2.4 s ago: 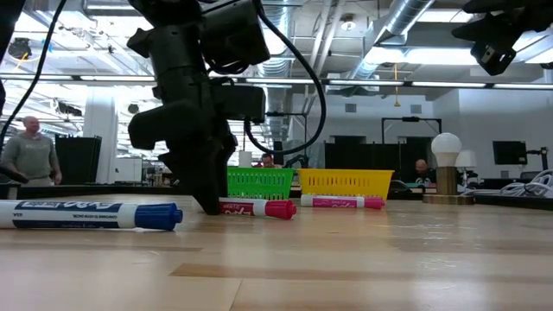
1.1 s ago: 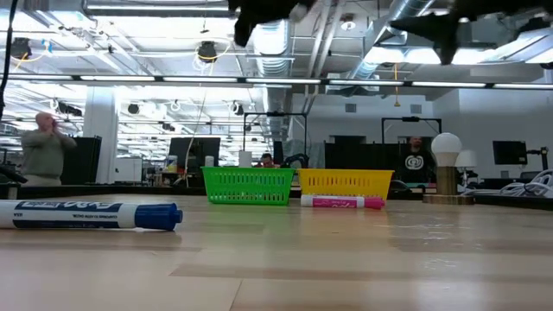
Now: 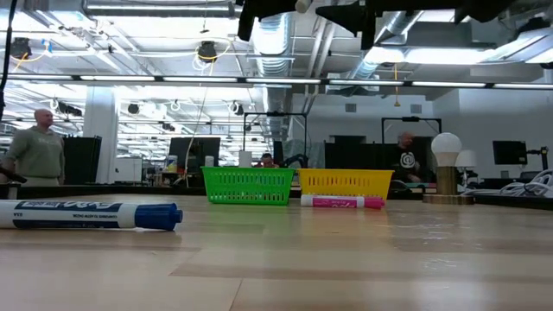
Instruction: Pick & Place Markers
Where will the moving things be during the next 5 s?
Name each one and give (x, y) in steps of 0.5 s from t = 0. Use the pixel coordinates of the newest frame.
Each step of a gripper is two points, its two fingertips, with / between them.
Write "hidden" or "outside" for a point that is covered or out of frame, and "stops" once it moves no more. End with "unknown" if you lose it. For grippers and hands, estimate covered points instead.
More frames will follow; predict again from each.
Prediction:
red marker: (306, 1) (306, 2) (307, 2) (308, 5) (316, 17) (329, 63) (345, 88) (346, 118) (342, 148) (342, 172) (342, 191)
robot's left gripper: (311, 1)/outside (311, 2)/outside (311, 2)/outside (310, 5)/outside (299, 20)/outside (257, 60)/(267, 39) (214, 84)/(223, 65) (182, 79)/(188, 58) (180, 81)/(186, 61) stops
robot's right gripper: outside/(315, 13) outside/(315, 13) outside/(313, 2) outside/(313, 0) (312, 6)/(313, 12) (323, 60)/(324, 63) (341, 70)/(343, 73) (336, 117)/(337, 118) (333, 151)/(333, 151) (336, 169)/(336, 169) (333, 183)/(333, 183)

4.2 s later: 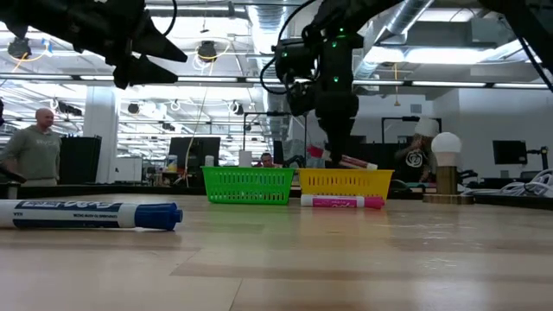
red marker: (342, 160) (342, 180) (342, 196) stops
pink marker: (342, 201) (342, 201) (342, 201) (342, 201) (342, 201) (342, 201) (342, 201) (342, 201) (342, 201) (345, 201) (353, 201)
robot's right gripper: (336, 162)/(336, 162) (335, 180)/(335, 179) (333, 183)/(333, 183) (330, 165)/(329, 165) (352, 122)/(348, 126) (364, 149)/(354, 151) (375, 192)/(368, 190) (363, 192)/(359, 190) (348, 192)/(345, 191) (342, 191)/(340, 192) (352, 209)/(351, 208)

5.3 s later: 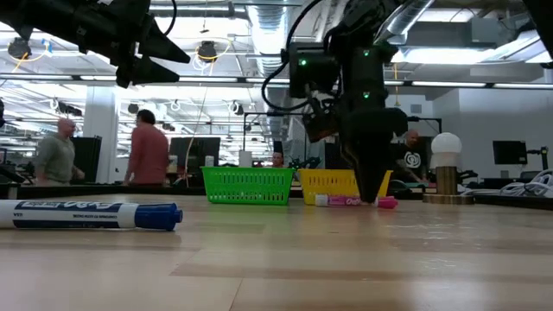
pink marker: (356, 201) (359, 203) (357, 203) (357, 203) (357, 203) (351, 185) (346, 168) (340, 150) (346, 176) (349, 194) (348, 196)
robot's right gripper: (369, 203)/(365, 202) (373, 196)/(369, 197) (357, 209)/(354, 208) (360, 215)/(358, 214) (363, 216)/(363, 215) (360, 144)/(359, 147) (338, 110)/(338, 112) (338, 152)/(338, 153) (341, 179)/(340, 179) (343, 183)/(342, 183) (338, 175)/(337, 175)

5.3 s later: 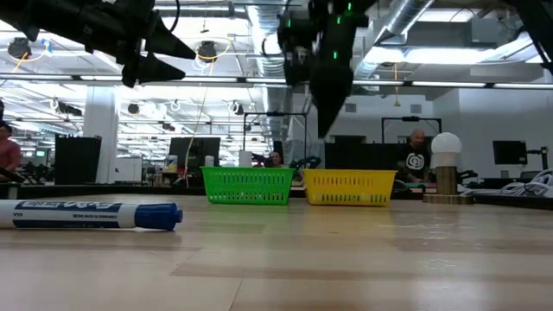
blue marker: (88, 215) (88, 215) (88, 215) (88, 215) (88, 215) (88, 215) (96, 214) (108, 213) (108, 213) (118, 211) (141, 209)
robot's left gripper: (188, 76)/(196, 57) (194, 58)/(192, 29) (231, 22)/outside (191, 57)/outside (115, 148)/(89, 86) (87, 193)/(57, 175) (83, 205)/(48, 203) (71, 217)/(33, 219) (98, 211)/(63, 214) (101, 219)/(69, 224) (112, 217)/(106, 218)
robot's right gripper: (322, 140)/(322, 141) (350, 51)/(350, 57) (400, 17)/(399, 28) (424, 11)/(420, 25) (424, 14)/(419, 28) (424, 14)/(419, 27) (424, 14)/(419, 28) (423, 14)/(419, 28) (421, 18)/(418, 31) (420, 18)/(418, 31) (408, 25)/(405, 37)

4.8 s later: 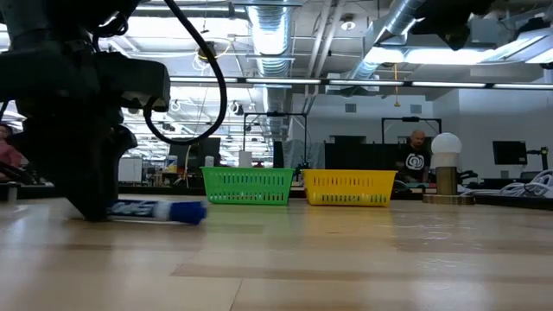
blue marker: (135, 210) (165, 198) (216, 166) (245, 142) hidden hidden (260, 0) stops
robot's left gripper: (111, 218)/(98, 219) (118, 216)/(115, 216) (194, 183)/(195, 179) (244, 98)/(247, 91) outside outside outside stops
robot's right gripper: (414, 20)/(412, 32) (399, 42)/(398, 54) outside outside/(365, 10) outside outside/(277, 5) outside/(281, 5) outside outside outside outside

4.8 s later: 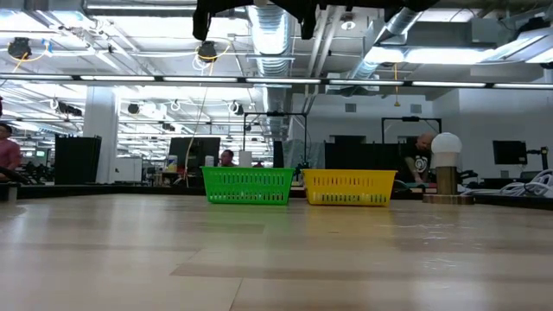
blue marker: (261, 0) (262, 0) (264, 0) (265, 1) (268, 6) (299, 49) (342, 90) (343, 124) (341, 166) (343, 180) (344, 194)
robot's left gripper: outside outside outside (270, 1)/outside (265, 4)/outside (226, 6)/outside (194, 27)/outside (170, 48)/(167, 20) (167, 57)/(165, 29) stops
robot's right gripper: outside outside outside outside outside (281, 46)/(282, 50) (328, 86)/(328, 88) (331, 120)/(330, 120) (329, 168)/(328, 167) (325, 180)/(323, 179) (326, 181)/(324, 180)

